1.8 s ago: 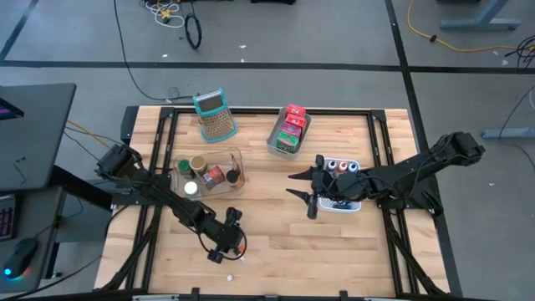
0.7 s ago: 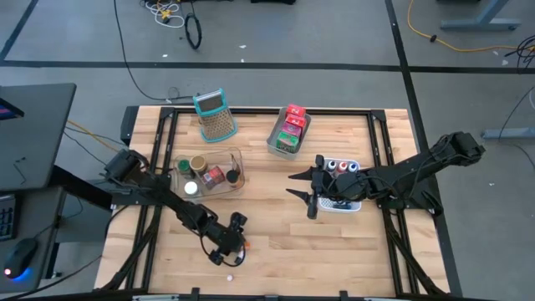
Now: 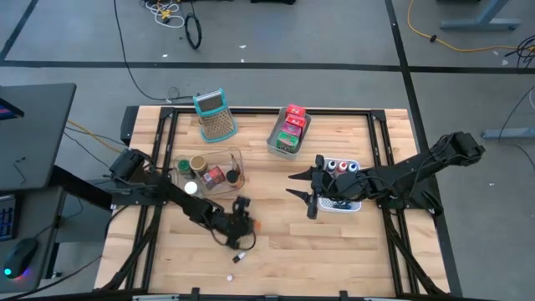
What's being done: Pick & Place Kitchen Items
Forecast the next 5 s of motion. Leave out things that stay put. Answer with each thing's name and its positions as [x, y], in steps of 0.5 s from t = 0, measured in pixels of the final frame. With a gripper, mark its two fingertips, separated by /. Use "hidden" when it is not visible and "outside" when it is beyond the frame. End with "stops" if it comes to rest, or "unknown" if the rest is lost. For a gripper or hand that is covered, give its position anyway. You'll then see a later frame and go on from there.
white tube with orange cap: [249, 228] [273, 193] [278, 186] [281, 185] [284, 183] [284, 183] [293, 183] [319, 190] [328, 196] hidden hidden
robot's left gripper: [254, 225]/[252, 229] [277, 187]/[278, 192] [285, 180]/[286, 184] [285, 179]/[286, 183] [289, 178]/[290, 182] [289, 178]/[290, 183] [286, 176]/[288, 185] [272, 185]/[274, 194] [266, 185]/[269, 195] stops
robot's right gripper: [286, 190]/[289, 177] [288, 186]/[292, 176] [290, 185]/[294, 177] [288, 185]/[292, 177] [288, 184]/[291, 178] [289, 181]/[291, 177] [290, 181]/[292, 177] [309, 191]/[312, 187] [321, 199]/[324, 195] [319, 197]/[322, 193] [331, 191]/[334, 187]

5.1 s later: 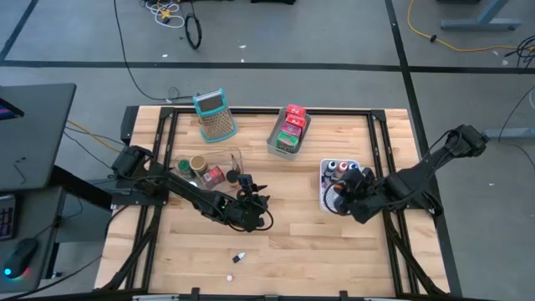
robot's left gripper: [267, 185]/[269, 195] [268, 189]/[270, 199] [268, 189]/[270, 199] [268, 193]/[270, 203] [256, 222]/[257, 234] [237, 261]/[234, 274] [235, 276]/[232, 288] [233, 272]/[230, 284] [232, 269]/[228, 281] [235, 273]/[231, 284] [236, 275]/[232, 283]
robot's right gripper: [334, 189]/[337, 185] [335, 196]/[338, 192] [333, 187]/[337, 183] [326, 188]/[333, 180] [307, 189]/[312, 178] [280, 195]/[280, 181] stops

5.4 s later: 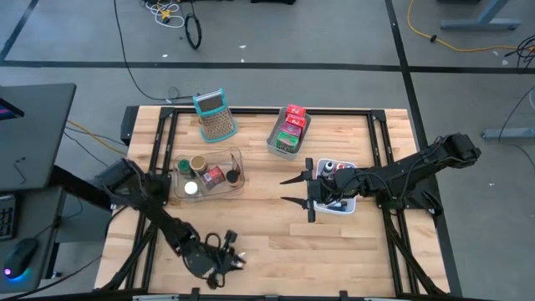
small red bottle with white cap: [241, 264] [263, 225] [267, 223] [266, 223] [267, 222] [268, 217] [271, 213] stops
robot's left gripper: [244, 266]/[242, 271] [269, 221]/[268, 226] [271, 223]/[270, 228] [271, 223]/[270, 228] [271, 222]/[270, 227] [272, 217]/[272, 222] [276, 211]/[275, 216] [279, 208]/[278, 213] stops
robot's right gripper: [280, 198]/[280, 184] [280, 196]/[278, 183] [276, 215]/[271, 204] [279, 218]/[273, 208] [280, 221]/[273, 211] [278, 218]/[272, 207] stops

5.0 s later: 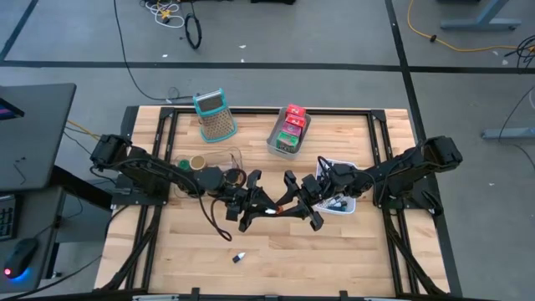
small red bottle with white cap: [274, 211] [275, 211] [275, 210] [273, 201] [292, 180] [322, 180] [324, 184] hidden hidden [324, 191] [324, 191]
robot's left gripper: [280, 208]/[278, 214] [280, 208]/[278, 214] [280, 208]/[278, 214] [277, 207]/[276, 216] [257, 198]/[259, 209] [256, 200]/[257, 210] [257, 199]/[259, 209] [256, 234]/[253, 245] [241, 249]/[239, 260] [240, 252]/[240, 262] [236, 252]/[237, 261]
robot's right gripper: [278, 217]/[274, 209] [278, 217]/[274, 209] [278, 215]/[274, 209] [275, 211]/[272, 206] [289, 182]/[291, 178] [325, 186]/[328, 183] [327, 182]/[332, 177] [310, 184]/[316, 177] [286, 177]/[289, 166] [285, 167]/[288, 156] [285, 149]/[290, 138]

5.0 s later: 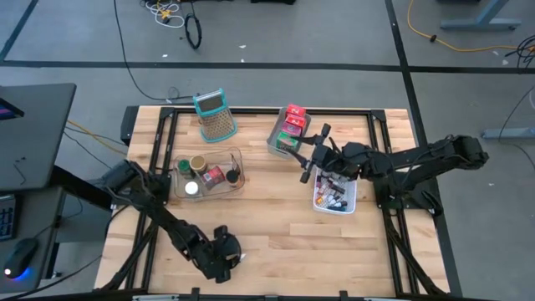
small dark bottle with white cap: [238, 258] [239, 257] [241, 257] [241, 256] [244, 251] [267, 201] [281, 186] [283, 185] [287, 182] stops
robot's left gripper: [236, 252]/[237, 261] [234, 247]/[233, 256] [237, 246]/[236, 255] [239, 247]/[237, 258] [242, 246]/[241, 251] [261, 201]/[261, 206] [277, 182]/[278, 187] [280, 182]/[281, 187] [283, 181]/[284, 186] stops
robot's right gripper: [285, 149]/[290, 138] [286, 145]/[291, 134] [286, 145]/[291, 134] [286, 145]/[291, 135] [282, 157]/[285, 146] [282, 184]/[283, 174] [283, 190]/[286, 183] [283, 188]/[286, 181] [282, 185]/[285, 179] stops

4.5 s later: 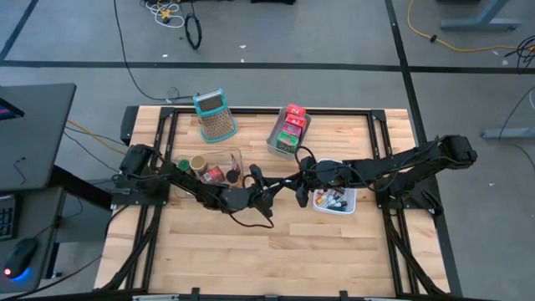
small dark bottle with white cap: [287, 182] [290, 182] [313, 180] [324, 181] hidden hidden hidden hidden hidden [324, 186] [324, 186]
robot's left gripper: [283, 179]/[284, 184] [282, 178]/[284, 184] [274, 169]/[279, 180] [272, 169]/[276, 180] [272, 169]/[277, 180] [273, 171]/[278, 182] [271, 171]/[277, 183] [241, 159]/[246, 173] [192, 149]/[194, 164] [193, 192]/[185, 207] [199, 191]/[193, 206]
robot's right gripper: [283, 184]/[284, 180] [286, 184]/[288, 180] [310, 178]/[313, 174] [328, 180]/[332, 177] [328, 173]/[331, 169] [323, 176]/[329, 169] [312, 183]/[316, 175] [299, 191]/[300, 181] [295, 180]/[296, 169] [302, 183]/[301, 172] [305, 173]/[305, 161]

